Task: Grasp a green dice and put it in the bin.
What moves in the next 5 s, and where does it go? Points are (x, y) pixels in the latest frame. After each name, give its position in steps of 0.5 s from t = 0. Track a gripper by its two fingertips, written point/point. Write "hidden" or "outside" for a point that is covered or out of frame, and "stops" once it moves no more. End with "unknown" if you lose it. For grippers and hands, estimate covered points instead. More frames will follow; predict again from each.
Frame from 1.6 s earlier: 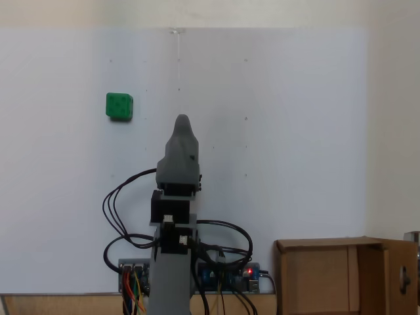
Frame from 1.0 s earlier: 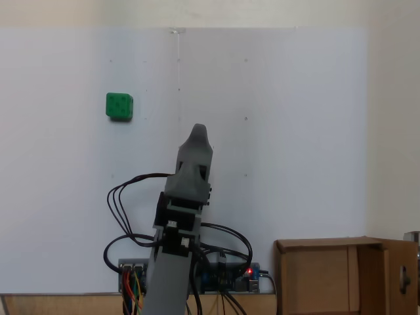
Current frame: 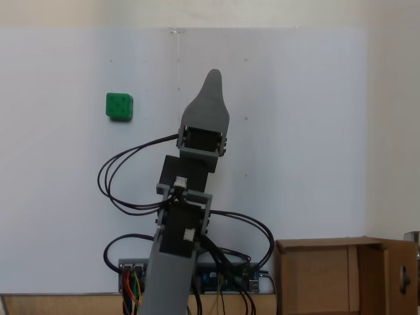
gripper: (216, 70)/(210, 92) (196, 103)/(184, 137) (158, 88)/(144, 123) (133, 80)/(123, 118) (113, 80)/(107, 119) (123, 80)/(114, 118) (118, 83)/(107, 120) (108, 89)/(101, 126) (111, 86)/(103, 122) (109, 81)/(103, 117) (109, 79)/(105, 116)

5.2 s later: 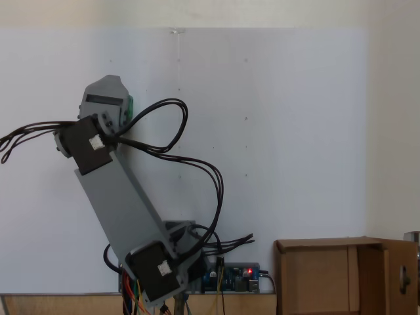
green dice: (119, 107) (119, 107) hidden hidden hidden hidden hidden hidden hidden (337, 210) (338, 274)
gripper: (109, 79)/(105, 116) (113, 76)/(109, 111) (122, 85)/(118, 118) (121, 87)/(117, 120) (118, 82)/(115, 115) (119, 82)/(116, 110) (120, 91)/(117, 108) (128, 57)/(122, 76) (213, 76)/(199, 93) (350, 181)/(327, 187) (365, 293)/(340, 289)

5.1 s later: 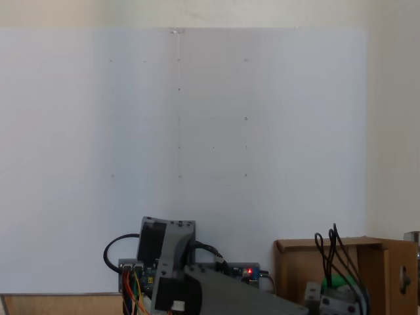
green dice: (338, 290) (329, 293) (327, 287) (303, 289) hidden hidden hidden (302, 294) stops
gripper: (364, 300)/(340, 295) (357, 307)/(335, 301) (355, 294)/(334, 289) (369, 295)/(329, 287) (418, 257)/(369, 246) (303, 55)/(275, 82) (189, 19)/(182, 55) (162, 34)/(160, 61) (161, 41)/(167, 52) (177, 76)/(181, 79) (181, 77)/(184, 85)

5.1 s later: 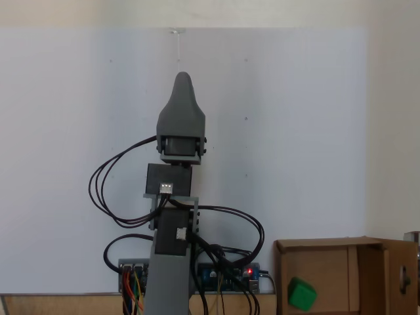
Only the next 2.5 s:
gripper: (182, 77)/(184, 86) (182, 88)/(184, 95) (180, 104)/(183, 103) (178, 129)/(183, 116) (177, 144)/(182, 124) (177, 143)/(182, 124)

